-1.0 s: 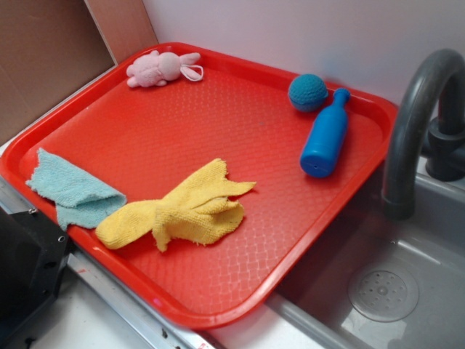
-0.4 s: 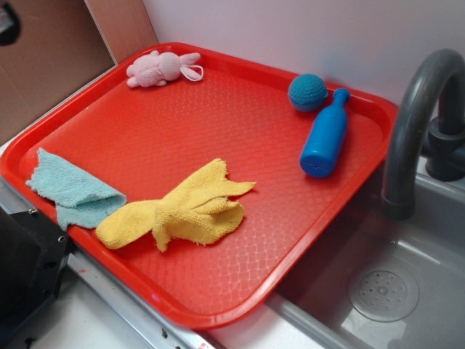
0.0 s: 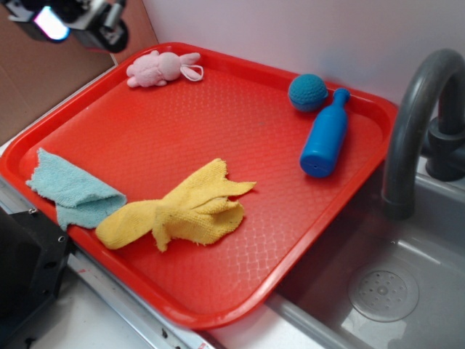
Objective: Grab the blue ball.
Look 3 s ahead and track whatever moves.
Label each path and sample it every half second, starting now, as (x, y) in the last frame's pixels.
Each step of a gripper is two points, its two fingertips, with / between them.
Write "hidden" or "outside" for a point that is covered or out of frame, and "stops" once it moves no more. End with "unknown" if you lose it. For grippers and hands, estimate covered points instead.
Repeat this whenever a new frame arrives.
blue knitted ball: (307, 92) (307, 92) (309, 94) (314, 97) (320, 106) (293, 91) (250, 64)
blue plastic bottle: (325, 137) (325, 137) (325, 137) (324, 137) (325, 156) (333, 165) (336, 167)
robot's right gripper: (62, 35)/(107, 39) (170, 51)/(216, 55) (236, 60)/(283, 59) (277, 87)/(322, 89) (296, 111)/(338, 115) (301, 108)/(326, 112) (235, 64)/(254, 68)

